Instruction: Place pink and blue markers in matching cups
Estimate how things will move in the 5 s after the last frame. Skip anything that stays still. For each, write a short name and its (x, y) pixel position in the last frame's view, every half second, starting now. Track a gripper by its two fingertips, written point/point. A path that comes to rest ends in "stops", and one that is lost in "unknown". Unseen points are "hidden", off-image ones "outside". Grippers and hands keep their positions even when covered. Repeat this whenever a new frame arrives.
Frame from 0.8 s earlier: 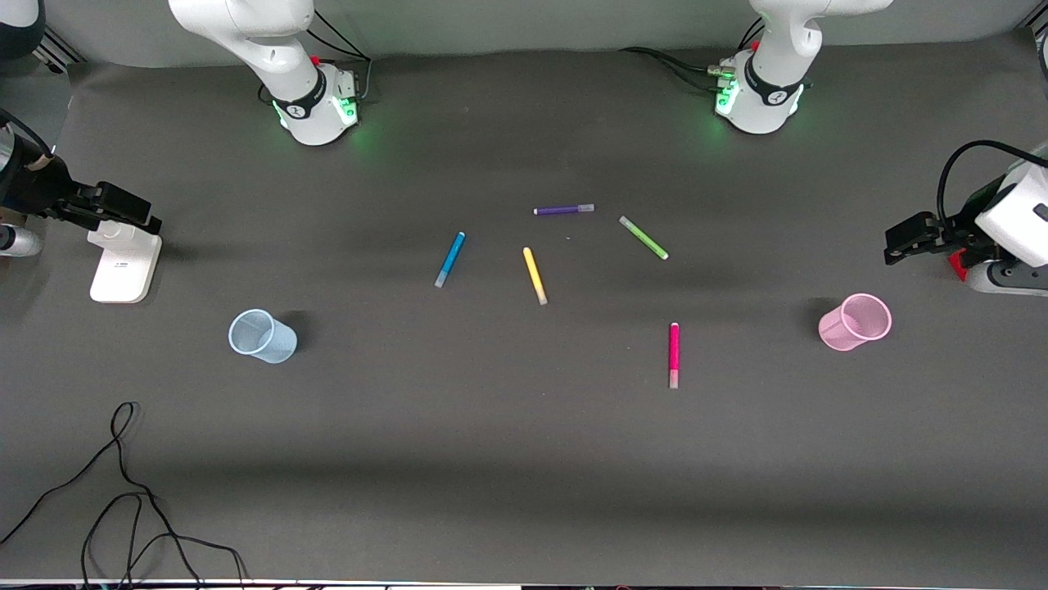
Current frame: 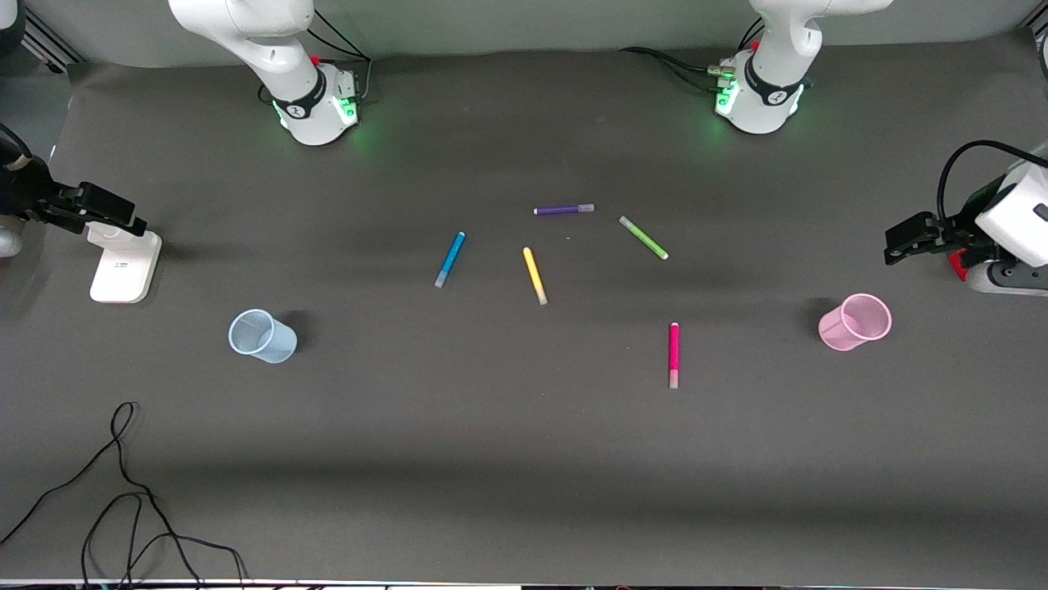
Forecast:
blue marker: (450, 259) (450, 259) (450, 259) (450, 259) (450, 259) (450, 259) (450, 259) (446, 261) (412, 274) (318, 295) (225, 269)
pink marker: (673, 356) (673, 356) (673, 356) (673, 356) (673, 356) (673, 356) (673, 356) (673, 356) (673, 356) (673, 356) (706, 359)
robot's left gripper: (889, 259)/(958, 263) (890, 260)/(959, 264) (878, 260)/(946, 265) (769, 276)/(834, 288) (715, 294)/(774, 309) (684, 314)/(735, 329) (664, 323)/(708, 338) (658, 330)/(699, 343) (660, 332)/(691, 339) (669, 336)/(680, 337) (682, 340)/(690, 341)
robot's right gripper: (86, 228)/(143, 230) (156, 228)/(209, 239) (272, 211)/(321, 229) (372, 207)/(416, 227) (424, 222)/(459, 246) (440, 238)/(472, 261) (450, 232)/(477, 250) (455, 240)/(463, 246) (436, 248)/(442, 253) (355, 259)/(361, 266) (237, 226)/(243, 233)

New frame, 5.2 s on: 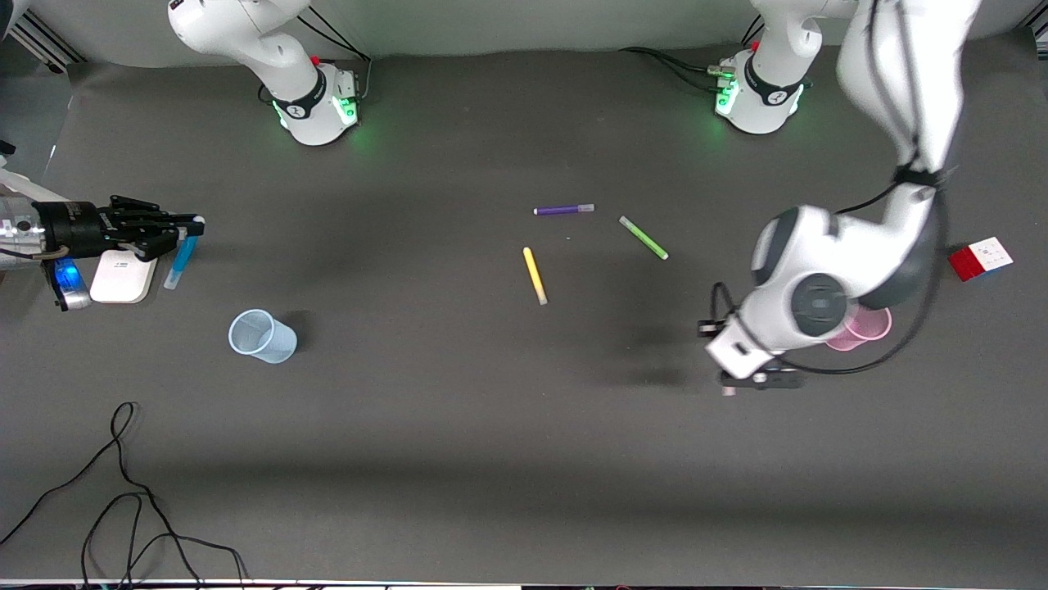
blue marker: (182, 256) (210, 268) (230, 282) (242, 293) (254, 306) (257, 323) stops
pink marker: (727, 361) (828, 329) (882, 299) (894, 284) (888, 286) (879, 290) (872, 295) (866, 304) (857, 314) stops
robot's left gripper: (715, 335)/(724, 336) (838, 303)/(849, 302) (895, 269)/(906, 268) (893, 255)/(904, 255) (888, 259)/(898, 260) (880, 261)/(890, 261) (874, 268)/(883, 269) (867, 277)/(879, 278) (859, 287)/(903, 289) (900, 294)/(961, 296) (916, 271)/(984, 273)
robot's right gripper: (200, 221)/(205, 227) (228, 242)/(232, 247) (240, 256)/(243, 261) (248, 265)/(251, 270) (260, 276)/(263, 280) (253, 278)/(265, 295) (185, 284)/(211, 302) (117, 284)/(167, 291) (72, 267)/(125, 271) (103, 246)/(159, 244) (118, 232)/(177, 227)

